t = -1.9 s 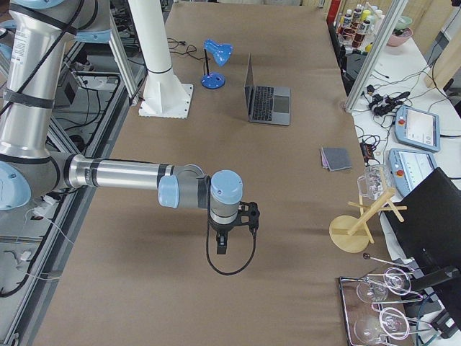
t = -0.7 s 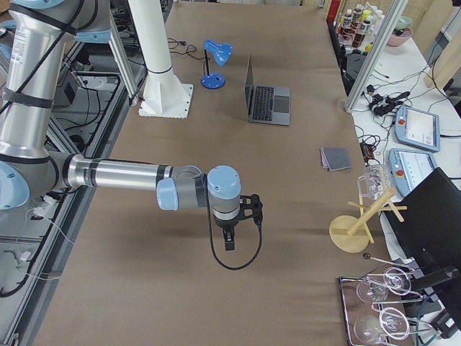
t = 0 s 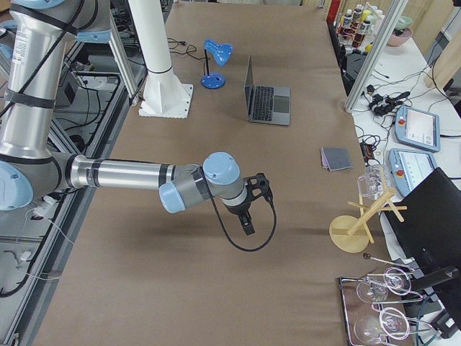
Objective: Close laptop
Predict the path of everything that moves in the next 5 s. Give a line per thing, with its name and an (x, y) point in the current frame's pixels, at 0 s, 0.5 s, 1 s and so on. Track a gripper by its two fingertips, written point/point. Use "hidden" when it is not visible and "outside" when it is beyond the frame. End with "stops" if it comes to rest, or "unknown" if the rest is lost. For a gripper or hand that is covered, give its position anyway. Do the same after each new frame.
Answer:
left gripper: (250, 234)/(249, 228) (248, 205)/(248, 201) (244, 178)/(244, 176) (235, 156)/(235, 153) (226, 133)/(226, 131) (226, 118)/(226, 116) (231, 108)/(231, 106) (236, 99)/(236, 97) (243, 95)/(243, 93) (253, 96)/(253, 94) (263, 103)/(263, 100)
right gripper: outside outside (262, 17)/(269, 15) (253, 34)/(258, 33) (243, 52)/(246, 51) (241, 59)/(243, 58) (244, 59)/(246, 58) (248, 59)/(249, 58) (255, 59)/(256, 59) (264, 61)/(266, 60) (270, 68)/(272, 68)

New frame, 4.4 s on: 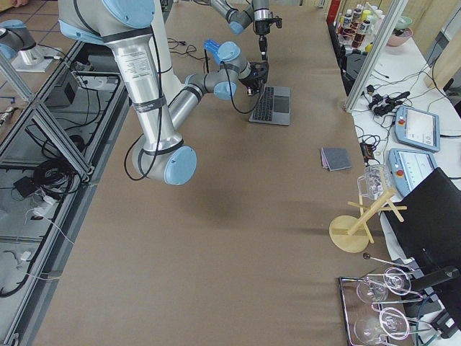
left gripper: (251, 95)/(251, 93) (262, 102)/(262, 100) (272, 108)/(272, 106) (278, 110)/(278, 107) (278, 108)/(278, 106) (275, 126)/(275, 124) (268, 158)/(268, 156) (252, 206)/(252, 203) (228, 250)/(228, 248) (226, 253)/(226, 250) (226, 254)/(226, 251)
right gripper: (264, 60)/(265, 59) (270, 67)/(271, 67) (276, 75)/(277, 74) (278, 75)/(279, 74) (276, 66)/(278, 66) (275, 42)/(277, 41) (274, 28)/(277, 27) outside outside outside outside

